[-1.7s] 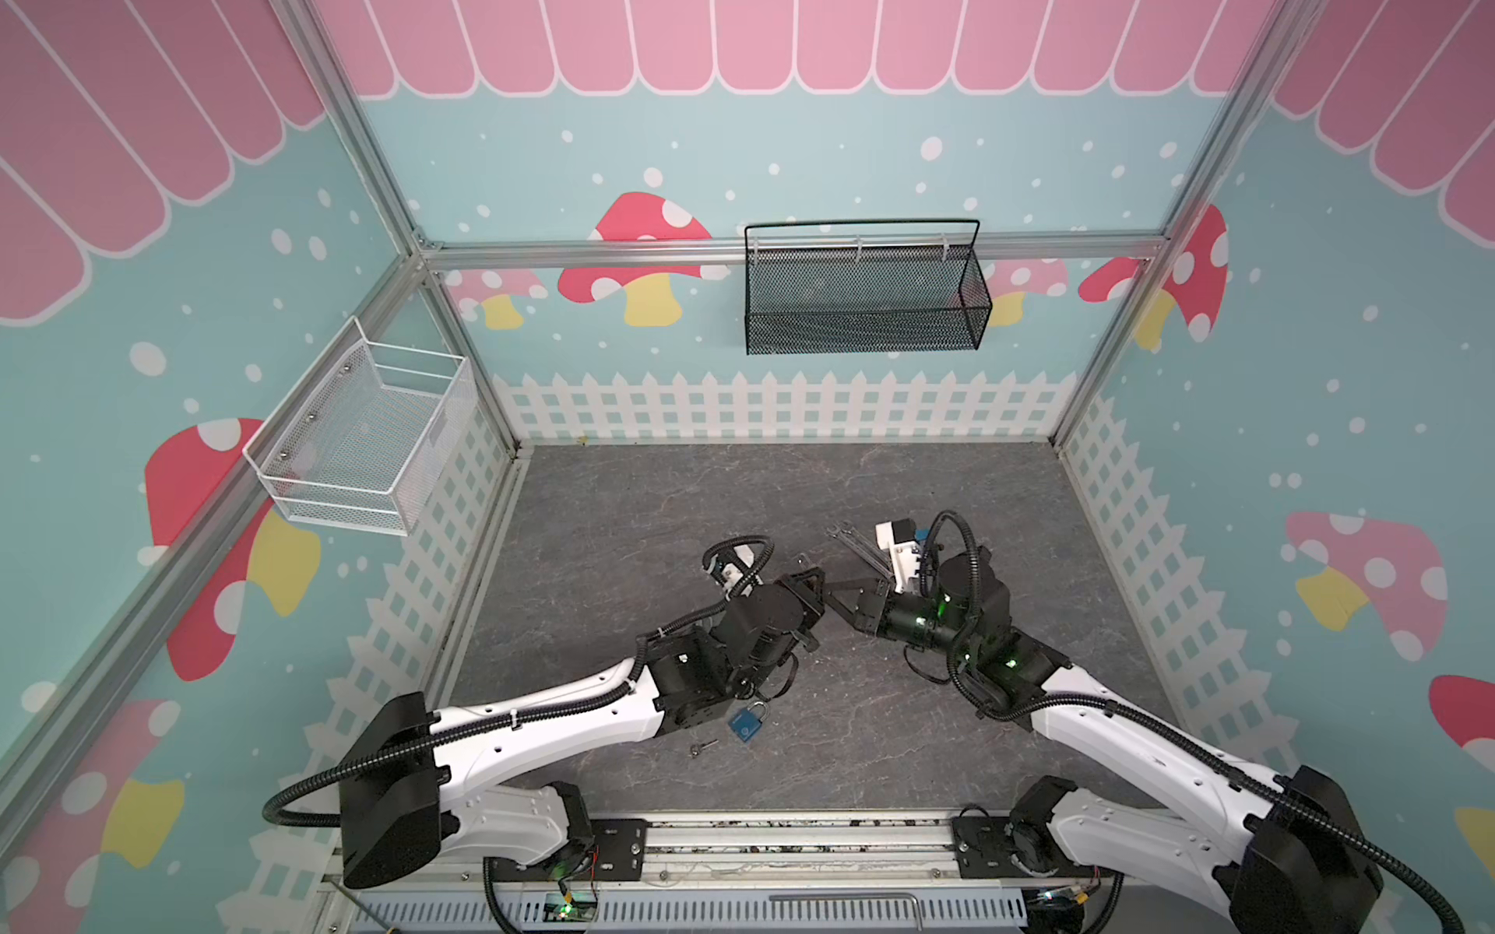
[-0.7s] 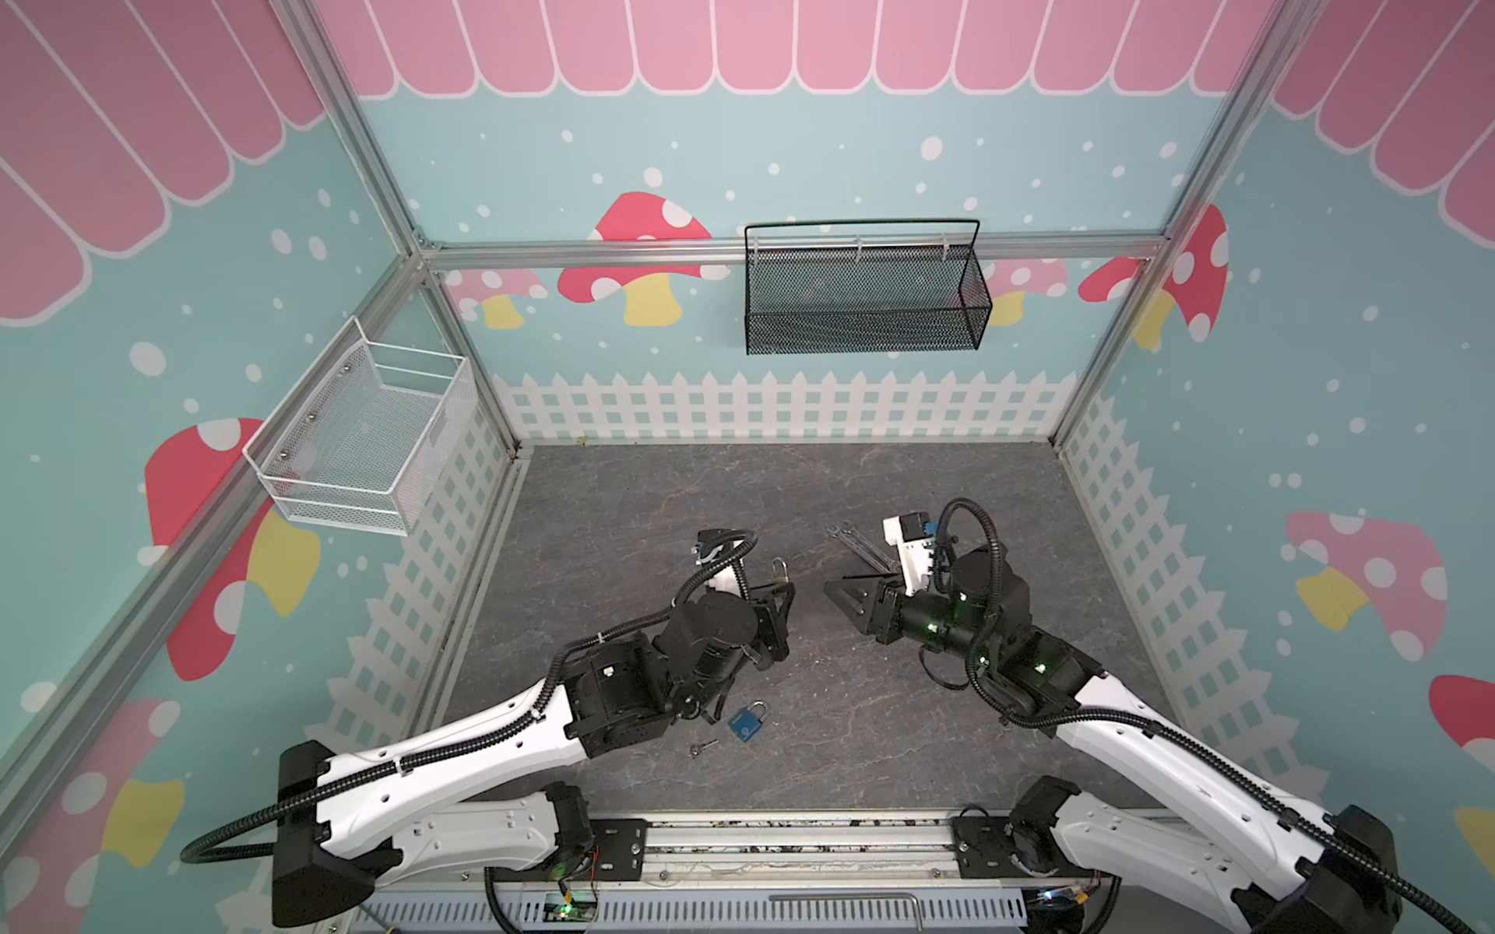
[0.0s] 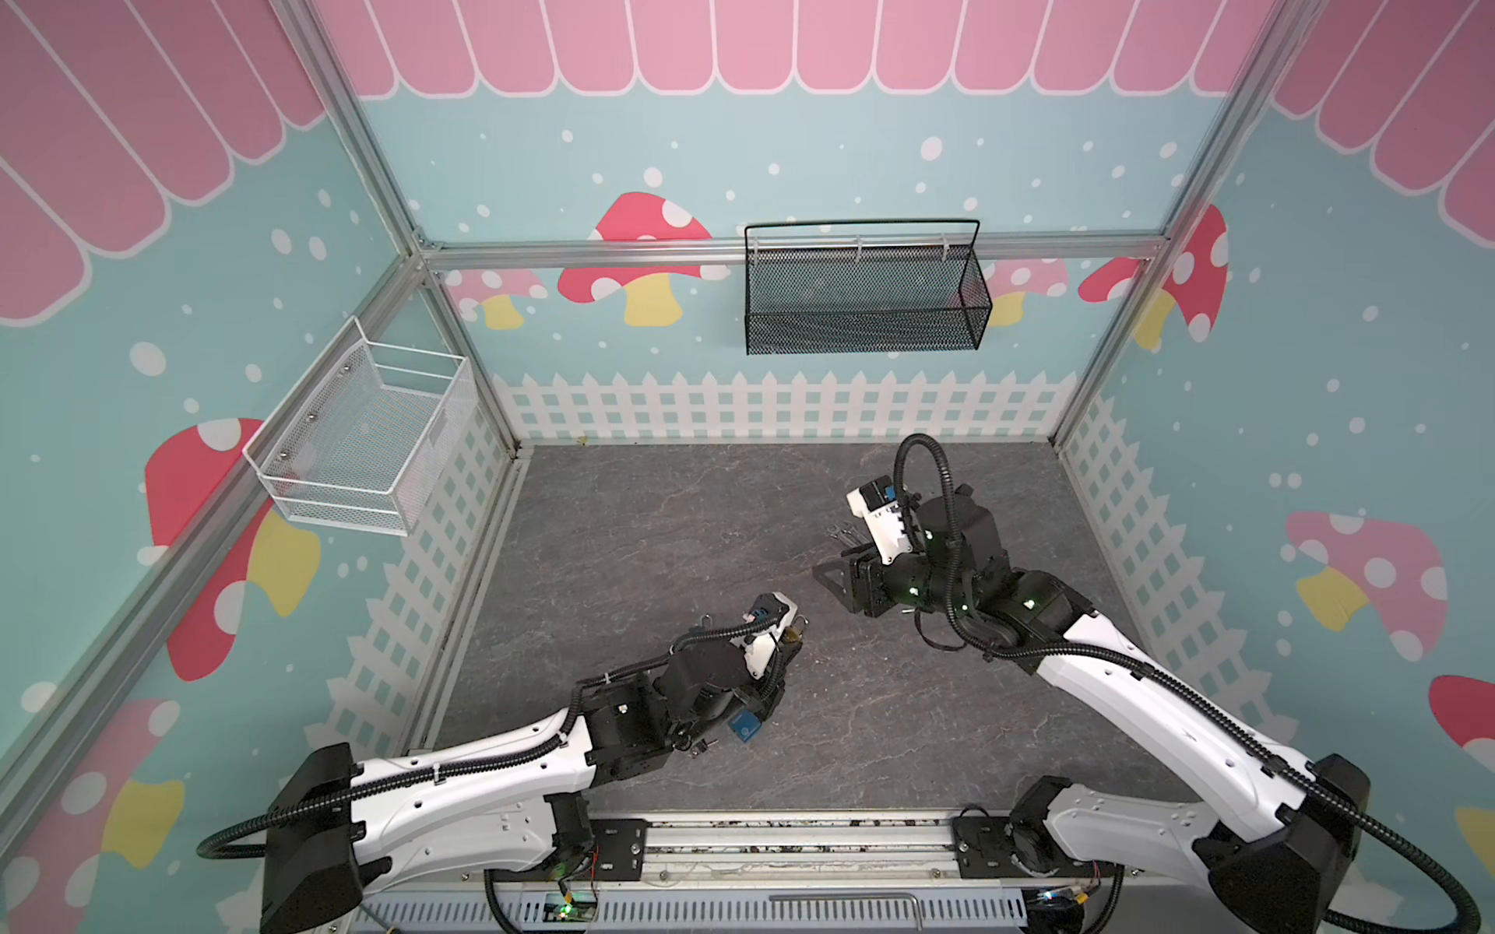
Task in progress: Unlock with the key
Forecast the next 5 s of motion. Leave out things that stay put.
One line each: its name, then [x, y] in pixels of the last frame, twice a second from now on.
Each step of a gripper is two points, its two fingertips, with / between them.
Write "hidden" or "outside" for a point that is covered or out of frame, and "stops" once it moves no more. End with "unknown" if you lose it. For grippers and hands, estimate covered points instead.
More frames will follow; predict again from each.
small brass padlock: [792, 635] [791, 635] [790, 635] [790, 635] [788, 632] [785, 628] hidden hidden hidden hidden [757, 630]
robot's left gripper: [788, 636]/[796, 643] [791, 630]/[799, 637] [788, 629]/[796, 635] [787, 630]/[795, 637] [785, 629]/[793, 635] [768, 618]/[777, 622] [761, 625]/[770, 625] [758, 625]/[767, 625] [755, 632]/[764, 631] [747, 628]/[771, 627] [705, 603]/[731, 597]
robot's right gripper: [815, 571]/[842, 558] [799, 593]/[825, 576] [793, 605]/[819, 587] [800, 602]/[828, 582] [808, 609]/[836, 588] [829, 602]/[861, 583] [841, 626]/[876, 613] [845, 622]/[880, 612] [845, 618]/[880, 608] [843, 618]/[878, 608] [813, 640]/[844, 630]

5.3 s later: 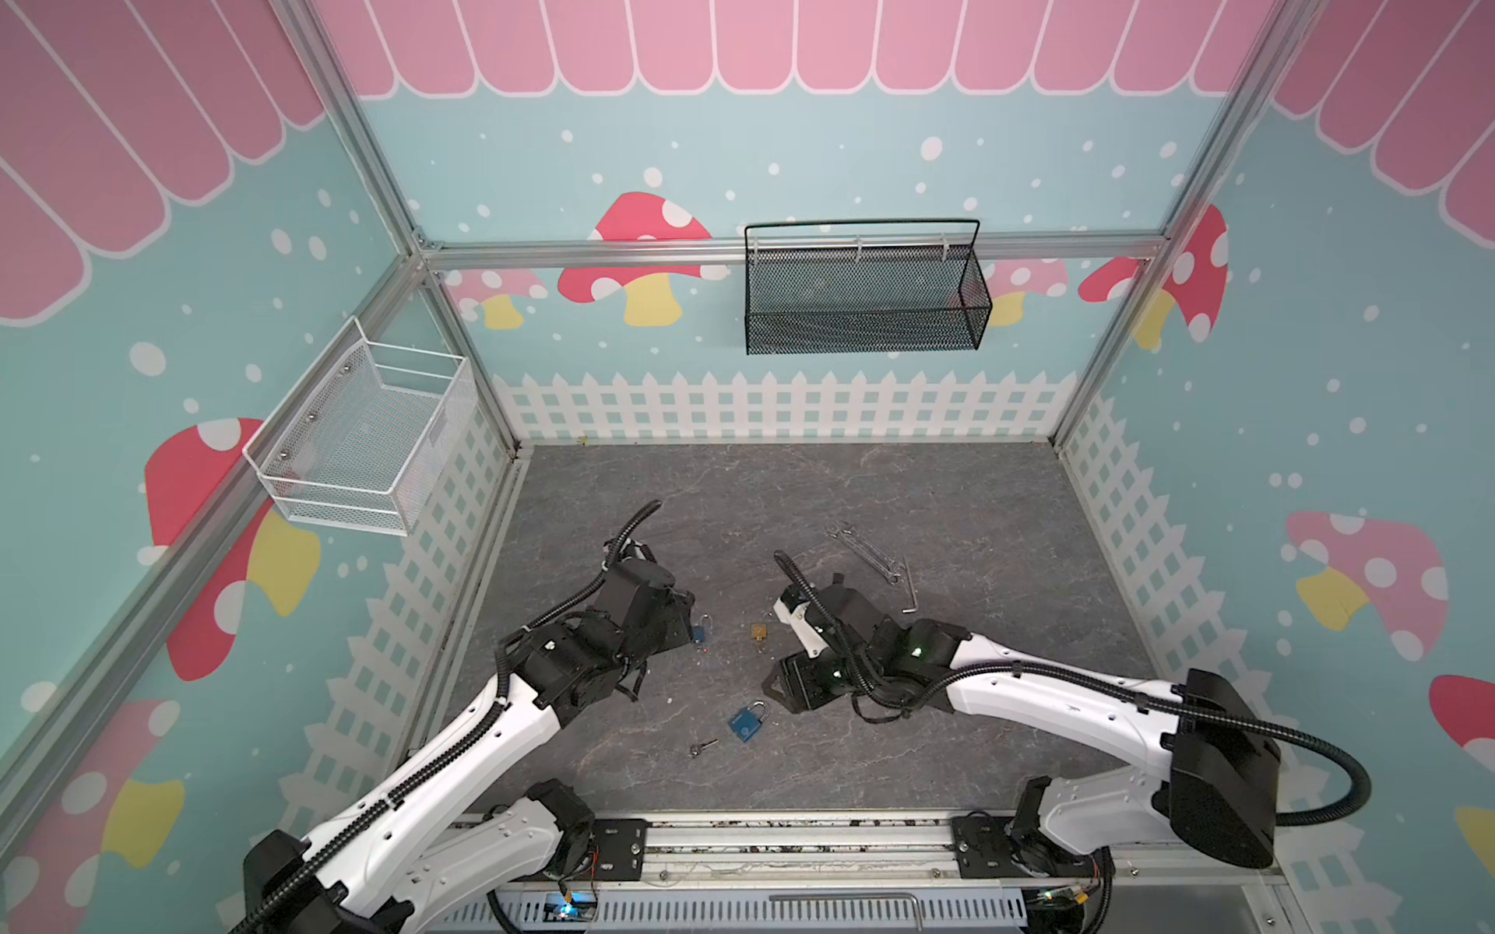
robot's left gripper: [661, 613]/[687, 605] [630, 636]/[656, 626] [617, 643]/[642, 632] [602, 649]/[628, 636] [589, 650]/[615, 635] [582, 646]/[608, 631] [574, 644]/[599, 629] stops
robot's right gripper: [765, 689]/[795, 675] [706, 759]/[738, 740] [678, 766]/[711, 748] [666, 761]/[700, 741] [666, 750]/[698, 728] [670, 735]/[697, 716] [672, 731]/[697, 722] stops

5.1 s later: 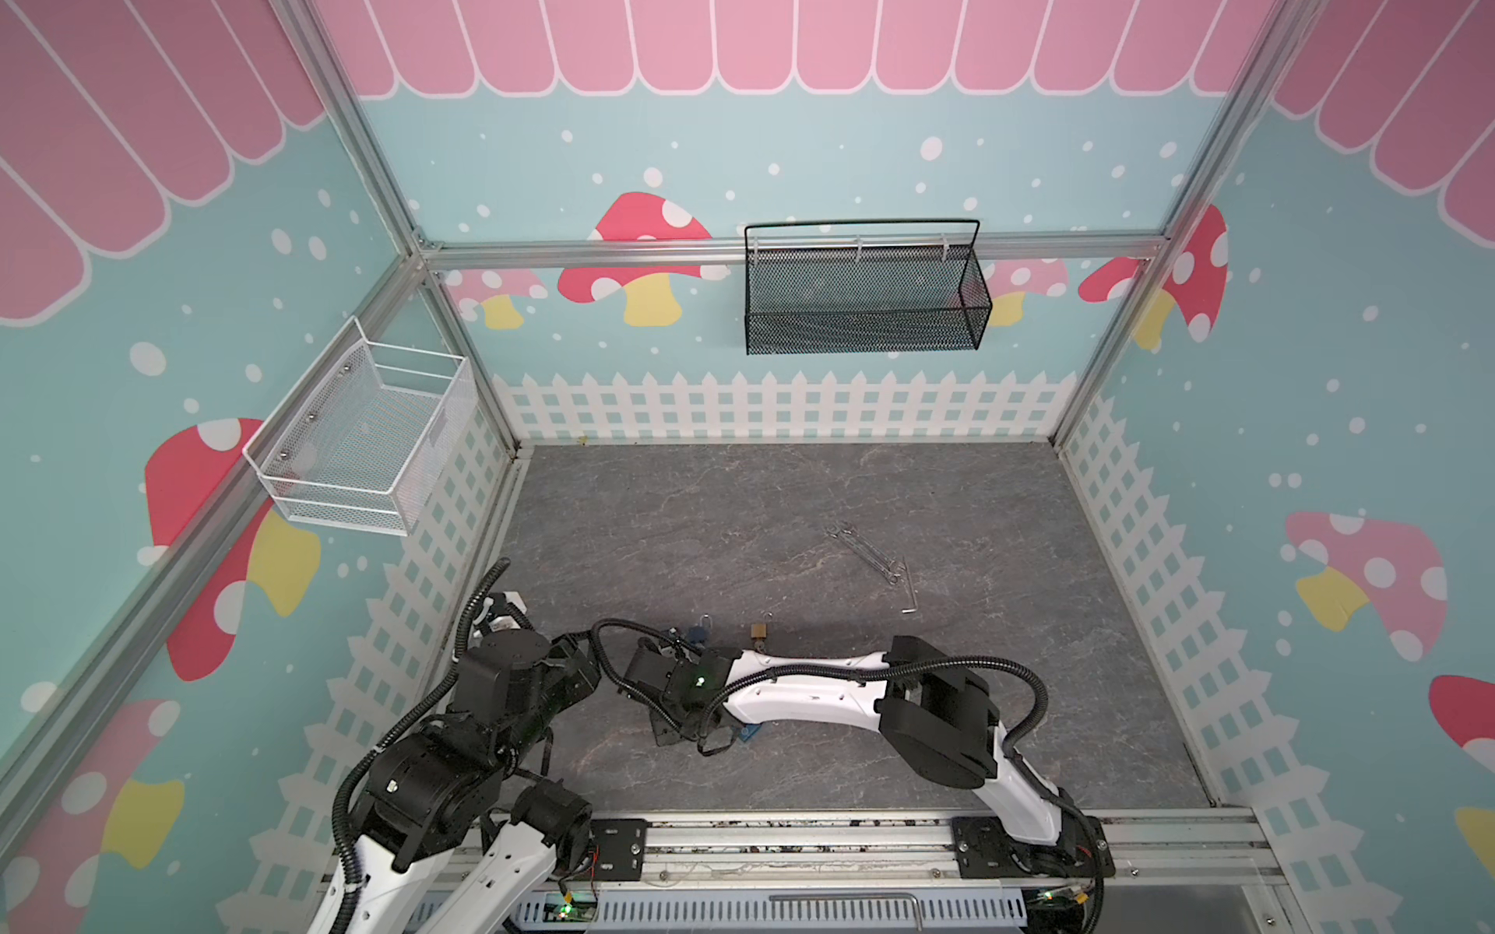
robot's left gripper: [565, 652]/[592, 637] [564, 652]/[591, 636] [563, 652]/[590, 636] [568, 653]/[594, 636] [606, 643]/[625, 623] [678, 625]/[686, 602] [736, 605]/[739, 581] [756, 598]/[753, 572] [760, 596]/[753, 568] [746, 590]/[738, 567] [744, 586]/[739, 574]
robot's right gripper: [670, 722]/[686, 717] [669, 718]/[683, 714] [675, 717]/[679, 715] [684, 707]/[686, 707] [720, 655]/[722, 654] [763, 609]/[765, 608] [767, 588]/[768, 587] [756, 577]/[757, 577] [750, 584]/[752, 583] stops

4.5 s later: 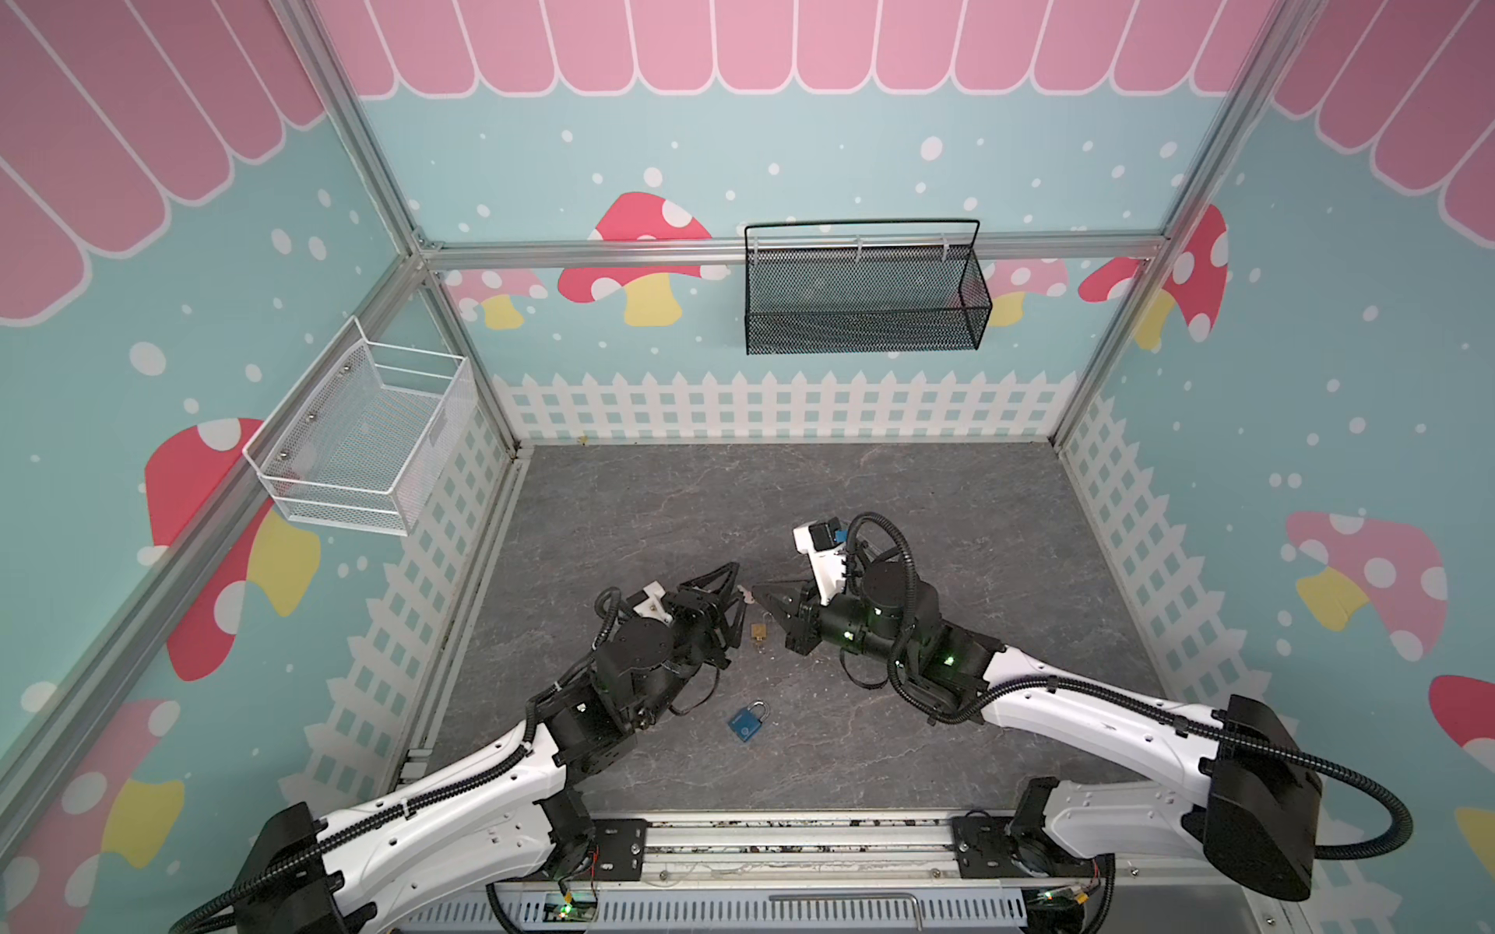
robot's left gripper: [746, 590]/[738, 567] [744, 586]/[739, 574] [746, 587]/[744, 581] [747, 585]/[747, 584] [744, 579]/[744, 579] [743, 565]/[743, 565] [745, 563]/[745, 563] [747, 563]/[747, 563] [747, 563]/[747, 563] [726, 572]/[726, 562] [715, 566]/[724, 557]

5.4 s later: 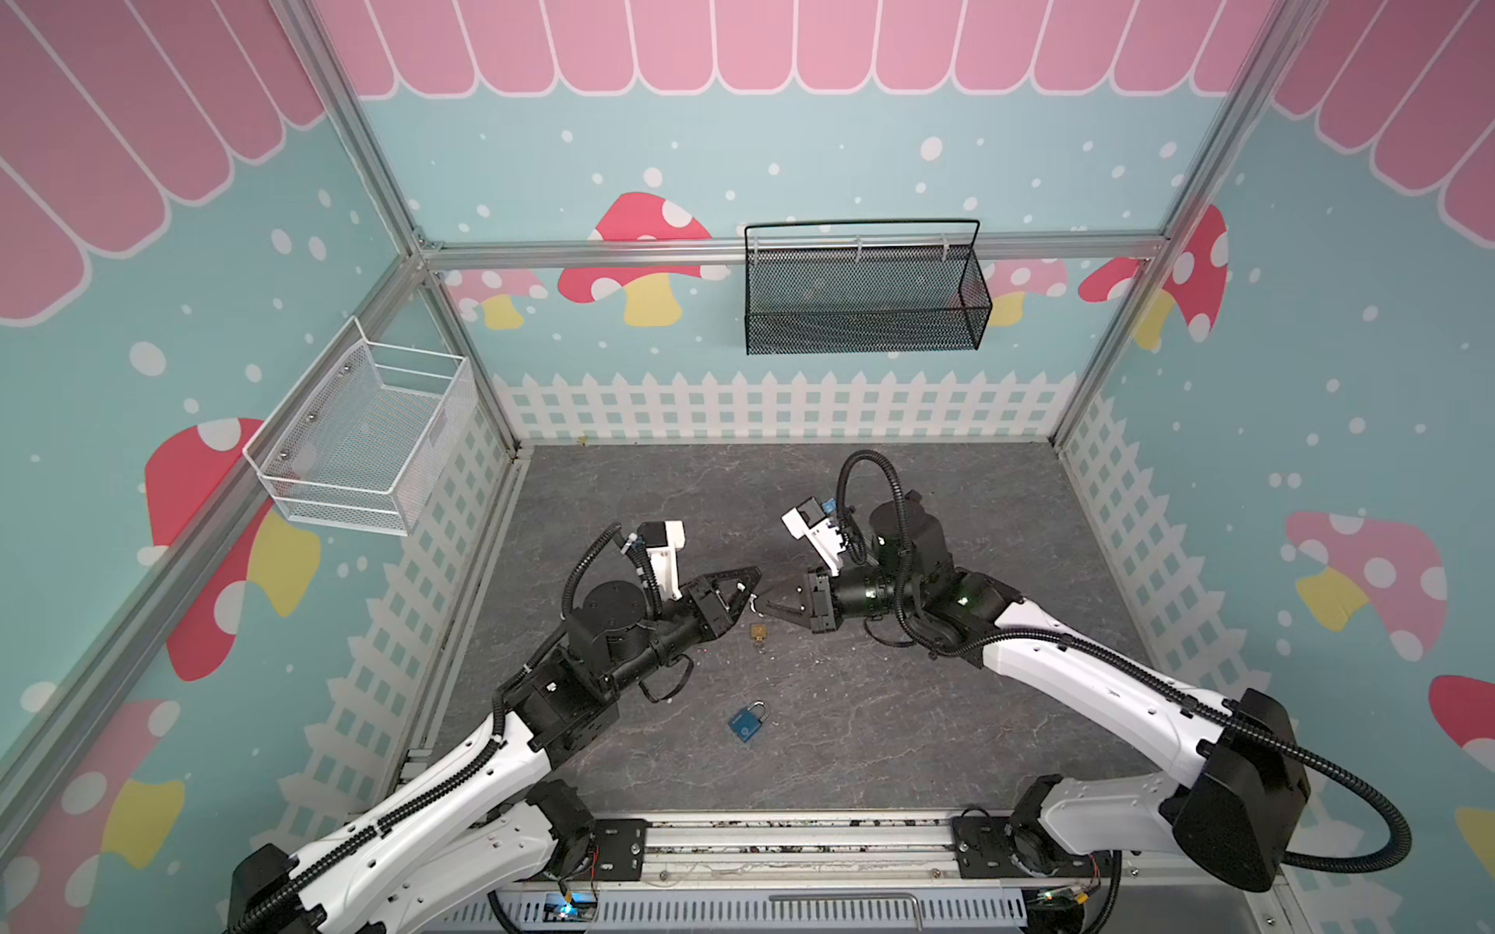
small silver key: [755, 600] [759, 597] [764, 593] [764, 587] [764, 583] [764, 581] [765, 583] [787, 601] [812, 626] [827, 647] [829, 649]
robot's left gripper: [751, 576]/[758, 573] [760, 575]/[760, 575] [767, 566]/[767, 566] [767, 558]/[767, 558] [768, 557]/[768, 557] [763, 556]/[763, 556] [762, 559]/[762, 559] [736, 587]/[752, 582] [745, 666]/[773, 665] [732, 710]/[768, 712] [727, 722]/[766, 726]
robot's right gripper: [756, 604]/[757, 603] [760, 599]/[761, 598] [764, 595]/[768, 592] [764, 593]/[766, 591] [762, 591]/[763, 590] [762, 591]/[763, 590] [764, 592]/[764, 592] [795, 599]/[796, 599] [825, 646]/[826, 645] [838, 660]/[839, 660] [838, 660]/[839, 659]

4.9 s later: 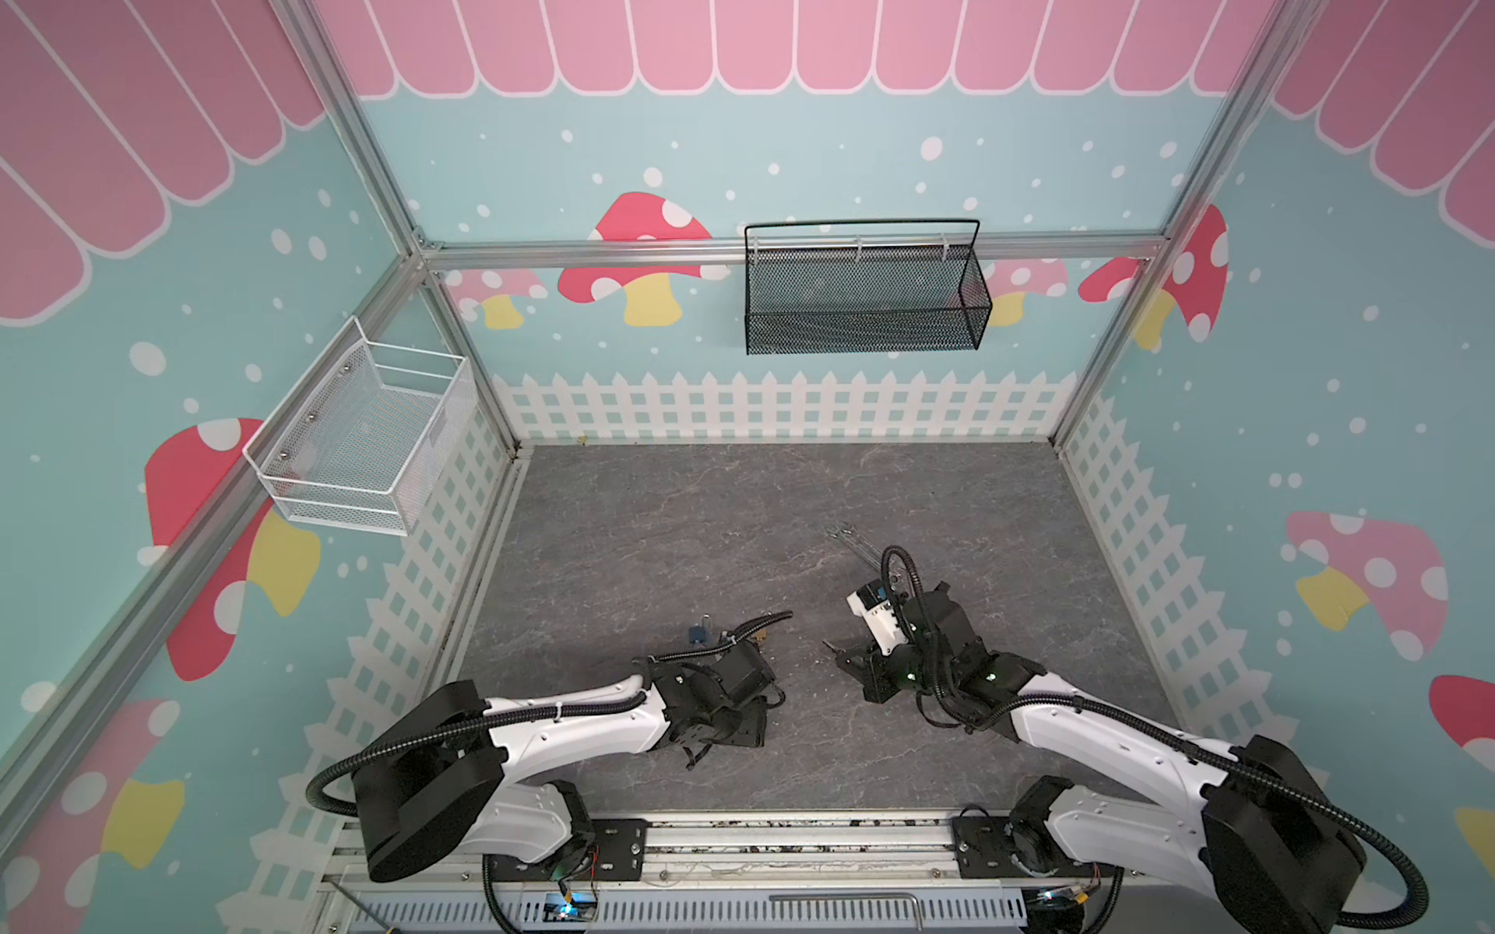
small silver key: [829, 649] [829, 649] [839, 649] [843, 649] [841, 651] [822, 666] [801, 672] [782, 665] hidden hidden hidden
robot's left gripper: [726, 720]/[764, 724] [739, 730]/[776, 738] [748, 727]/[779, 735] [752, 724]/[774, 729] [751, 719]/[769, 722] [762, 656]/[779, 648] [761, 638]/[773, 624] stops
robot's right gripper: [838, 661]/[839, 660] [839, 658]/[840, 657] [847, 651]/[849, 650] [848, 651]/[850, 650] [849, 652]/[851, 652] [847, 653]/[849, 653] [797, 683]/[799, 683] [786, 668]/[787, 668] [782, 664]/[784, 663] stops

